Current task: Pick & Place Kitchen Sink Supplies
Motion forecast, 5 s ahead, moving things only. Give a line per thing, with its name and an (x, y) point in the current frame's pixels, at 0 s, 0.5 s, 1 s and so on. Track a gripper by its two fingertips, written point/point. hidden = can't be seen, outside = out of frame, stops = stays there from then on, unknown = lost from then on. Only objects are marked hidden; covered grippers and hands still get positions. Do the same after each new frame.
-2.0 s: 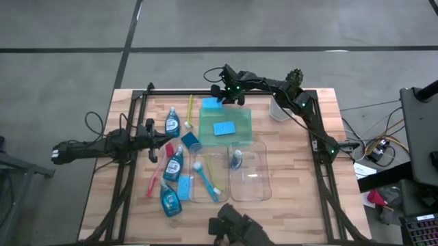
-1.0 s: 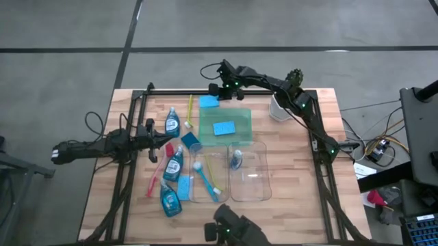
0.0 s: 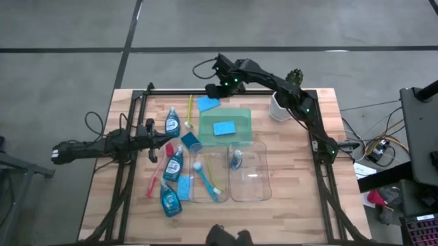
blue sponge: (208, 103) (212, 115) (220, 122) (221, 122) (223, 126) stops
robot's right gripper: (217, 98)/(217, 98) (221, 108)/(221, 108) (229, 116)/(229, 116) (231, 120)/(231, 120) (233, 124)/(233, 124) (233, 124)/(233, 124) (231, 126)/(231, 126) (231, 125)/(231, 125) (227, 127)/(231, 127) (223, 133)/(227, 131) (232, 137)/(233, 134)

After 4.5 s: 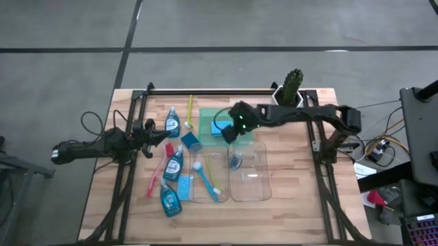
robot's left gripper: (170, 132)/(170, 132) (168, 131)/(168, 131) (168, 131)/(168, 131) (168, 130)/(168, 130) (169, 130)/(169, 130) (173, 127)/(172, 127) (175, 122)/(180, 125) (172, 114)/(179, 114) (168, 108)/(175, 107) (170, 109)/(178, 108) (172, 110)/(179, 110)
robot's right gripper: (223, 133)/(227, 131) (232, 137)/(233, 134) (261, 126)/(263, 124) (266, 147)/(267, 144) (273, 157)/(272, 154) (279, 162)/(277, 159) stops

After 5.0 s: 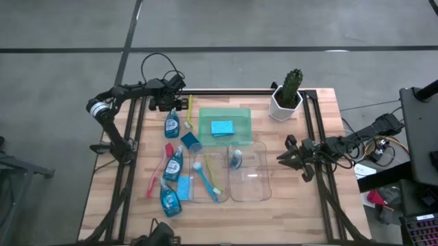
blue dish soap bottle: (172, 124) (172, 124) (172, 122) (173, 117) (178, 117) (191, 128) (203, 158) (225, 167) (247, 177) (255, 169) (255, 167)
robot's left gripper: (172, 110)/(179, 110) (174, 112)/(180, 112) (175, 111)/(179, 111) (173, 103)/(178, 103) (174, 97)/(178, 97) (191, 110)/(194, 113) (201, 136)/(200, 142) (222, 148)/(221, 154) (247, 162)/(246, 169) (257, 155)/(257, 162) (259, 154)/(258, 161)

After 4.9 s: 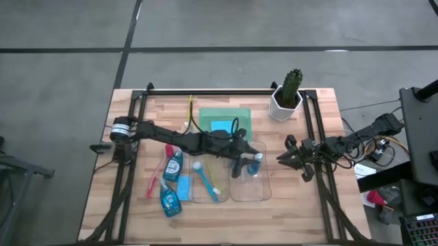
blue dish soap bottle: (255, 165) (256, 174) (256, 183) (255, 188) (253, 183) (253, 191) stops
robot's left gripper: (259, 152)/(258, 158) (258, 167)/(257, 174) (262, 170)/(261, 176) (260, 181)/(258, 188) (258, 171)/(257, 178) (255, 178)/(254, 186) (258, 179)/(258, 186) (260, 181)/(260, 188) (261, 181)/(261, 188) (261, 180)/(261, 189) (259, 178)/(259, 190)

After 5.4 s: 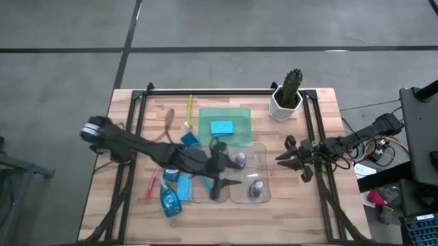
blue dish soap bottle: (174, 165) (174, 165) (174, 165) (174, 165) (174, 165) (173, 166) (167, 166) (166, 166) (170, 161) (184, 156) (201, 154)
red dish brush: (159, 169) (159, 169) (159, 169) (159, 169) (159, 169) (158, 169) (154, 169) (151, 168) stops
robot's left gripper: (239, 165)/(238, 178) (197, 140)/(199, 149) (168, 142)/(177, 145) (177, 150)/(185, 151) (180, 146)/(188, 149) (179, 150)/(186, 154) (178, 152)/(183, 155) (179, 152)/(183, 155) (176, 146)/(179, 148) (176, 132)/(179, 134) (179, 112)/(182, 115)

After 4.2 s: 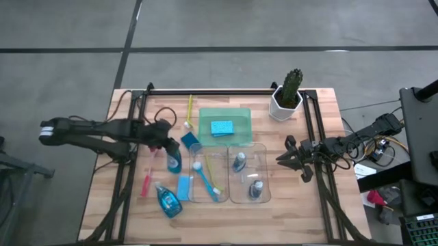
blue dish soap bottle: (173, 157) (190, 155) (208, 154) (225, 152) (236, 151) (247, 151) (256, 151) (255, 155) (255, 156) stops
robot's left gripper: (176, 141)/(179, 144) (176, 124)/(179, 126) (188, 113)/(189, 117) (216, 131)/(216, 137) (238, 149)/(237, 156) (258, 147)/(258, 154) (258, 140)/(258, 147) (259, 145)/(259, 152) stops

